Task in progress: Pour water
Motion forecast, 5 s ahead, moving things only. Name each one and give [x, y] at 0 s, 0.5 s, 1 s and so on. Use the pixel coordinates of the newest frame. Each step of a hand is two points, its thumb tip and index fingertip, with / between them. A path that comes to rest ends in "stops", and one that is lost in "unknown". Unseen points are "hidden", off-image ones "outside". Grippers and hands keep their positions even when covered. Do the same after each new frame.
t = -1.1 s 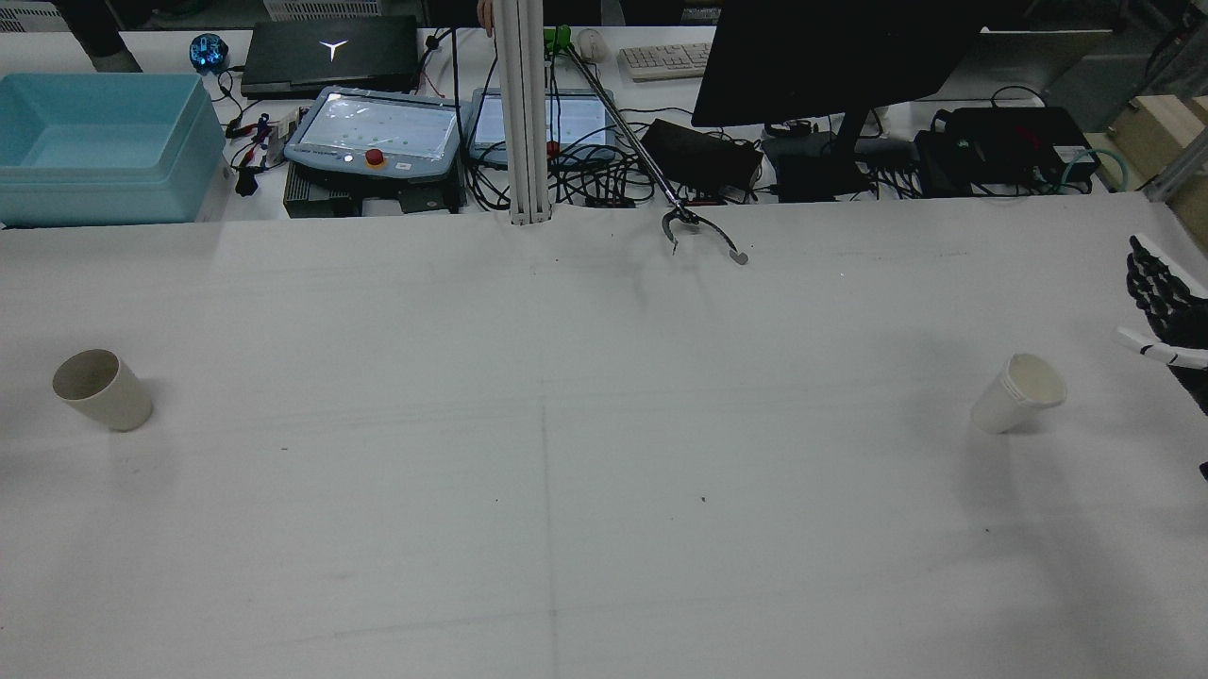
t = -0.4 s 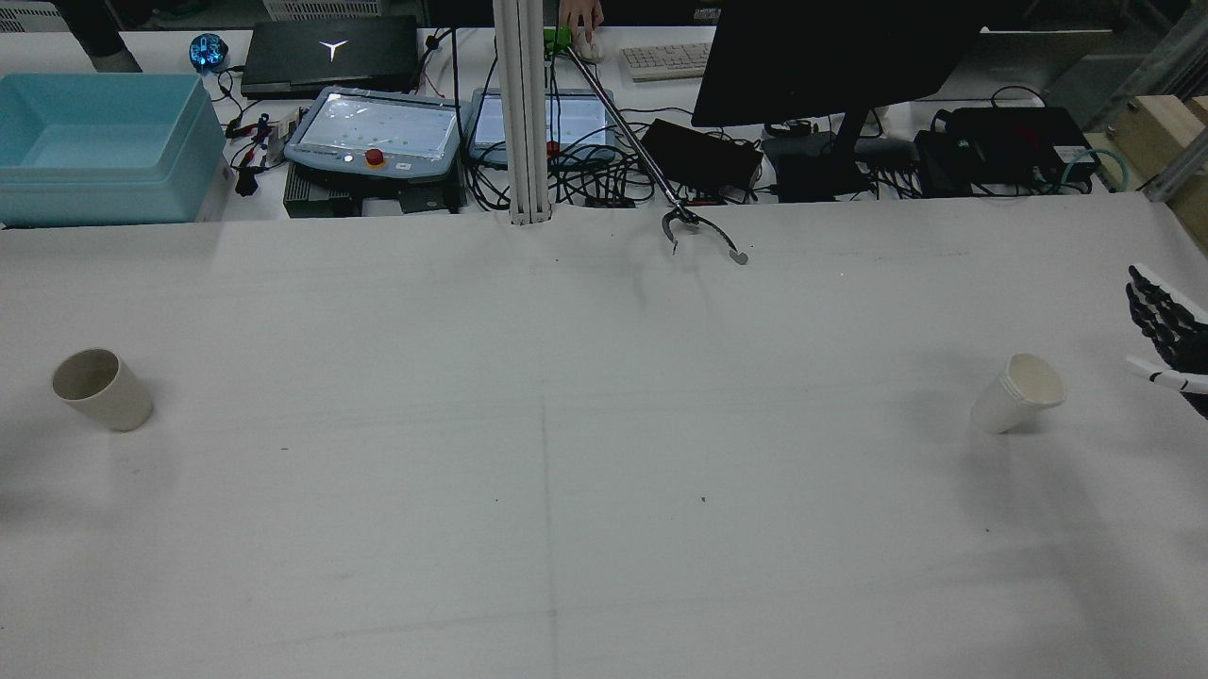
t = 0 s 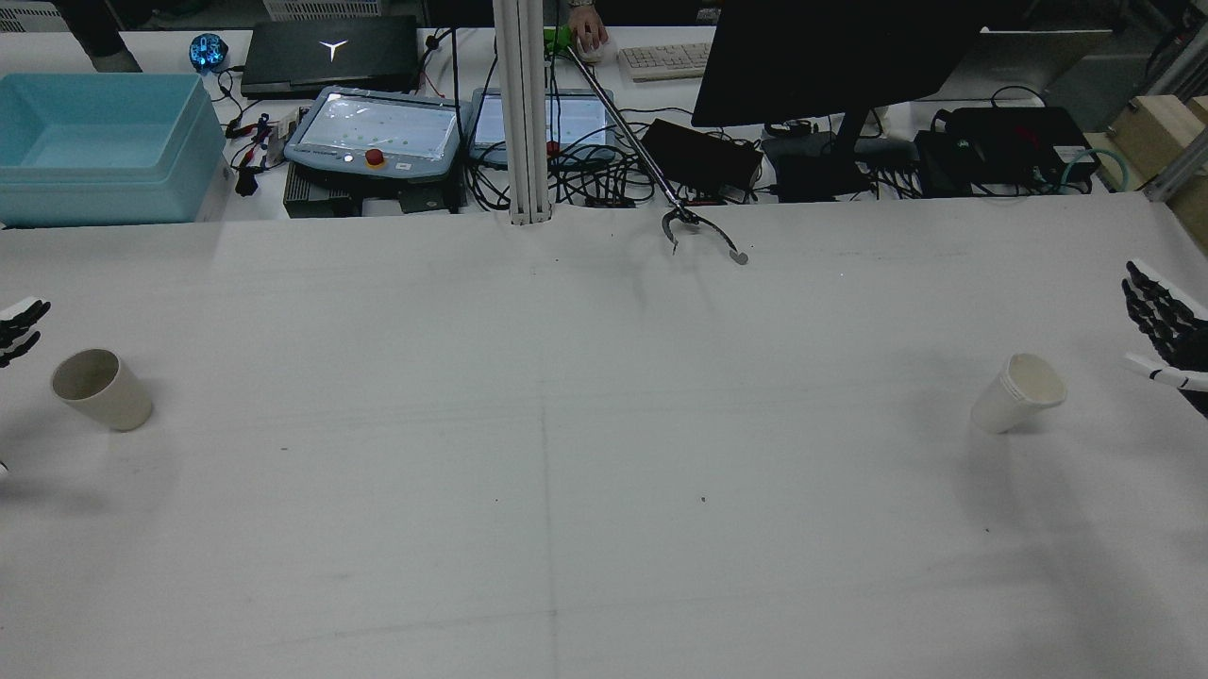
white paper cup: [102, 389] [102, 389] [102, 389] [104, 389] [109, 387] [102, 401] [102, 398] [121, 373] [131, 358] stops
left robot hand: [6, 473]/[38, 300] [24, 483]/[66, 320] [65, 467]/[103, 321] [103, 471]/[138, 329] [135, 451]/[154, 325] [150, 458]/[164, 341] [155, 428]/[168, 345] [175, 404]/[192, 322] [185, 390]/[205, 309] stops
right robot hand: [1125, 356]/[1131, 260] [1120, 358]/[1121, 263] [1124, 363]/[1126, 266] [1128, 366]/[1129, 268] [1139, 375]/[1137, 273] [1149, 377]/[1151, 275] [1206, 383]/[1206, 279] outside [1176, 377]/[1170, 289] [1162, 383]/[1156, 292] [1139, 392]/[1133, 299]
human hand: [606, 40]/[595, 47] [603, 43]/[593, 52] [602, 43]/[593, 53] [602, 43]/[593, 53] [602, 43]/[593, 53] [618, 34]/[607, 44] [619, 34]/[610, 45] [619, 33]/[607, 42] [621, 17]/[611, 27] [629, 9]/[621, 23] [640, 16]/[631, 32]

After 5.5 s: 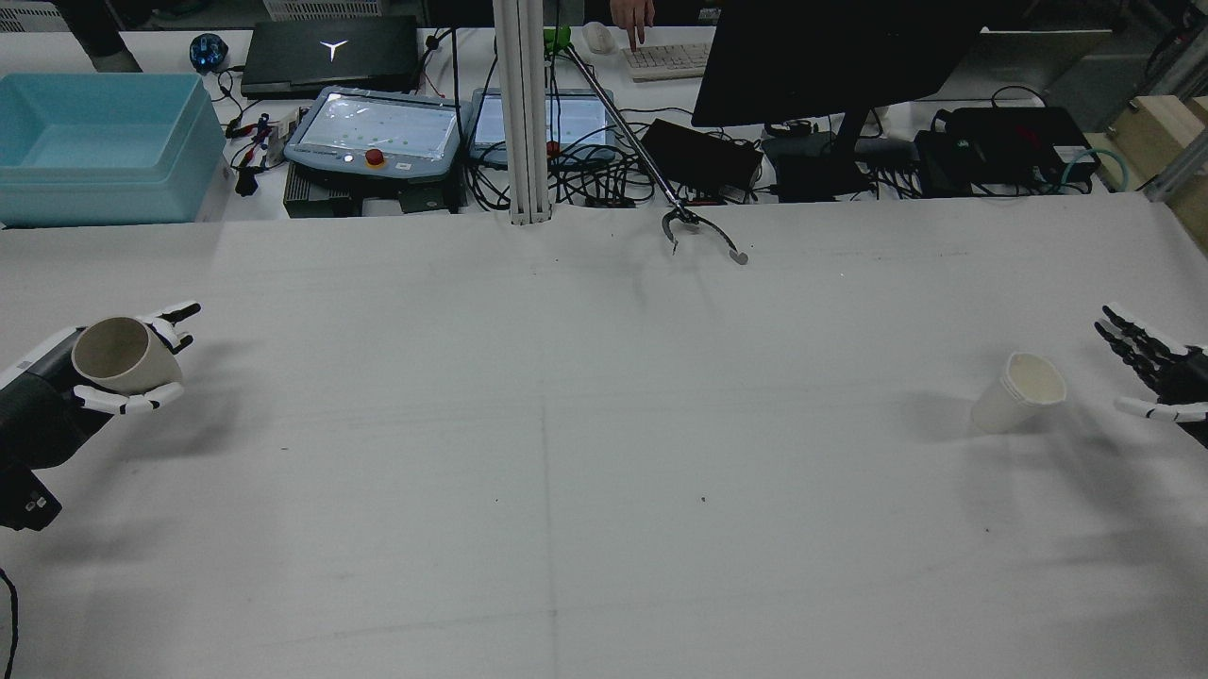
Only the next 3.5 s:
white paper cup: [126, 356] [123, 358] [119, 359] [116, 360] [117, 361] [169, 365] [279, 371] [389, 376]
white paper cup: [1019, 392] [1019, 392] [1019, 392] [1019, 392] [1021, 391] [1015, 343] [988, 230] [961, 117]
left robot hand: [181, 387]/[200, 306] [178, 388]/[197, 307] [174, 389]/[193, 307] [171, 391]/[190, 308] [172, 392]/[191, 310] [221, 397]/[240, 318] [324, 406]/[343, 332] [427, 416]/[445, 346]
right robot hand: [1115, 402]/[1108, 306] [1059, 415]/[1052, 323] [1019, 424]/[1014, 336] [1005, 423]/[991, 343] [1015, 421]/[979, 351] [1015, 375]/[964, 304] [988, 272]/[932, 196] [961, 168]/[901, 89]
human hand: [651, 23]/[642, 41] [627, 4]/[619, 15] [626, 6]/[617, 19] [623, 17]/[614, 32] [620, 33]/[611, 43] stops

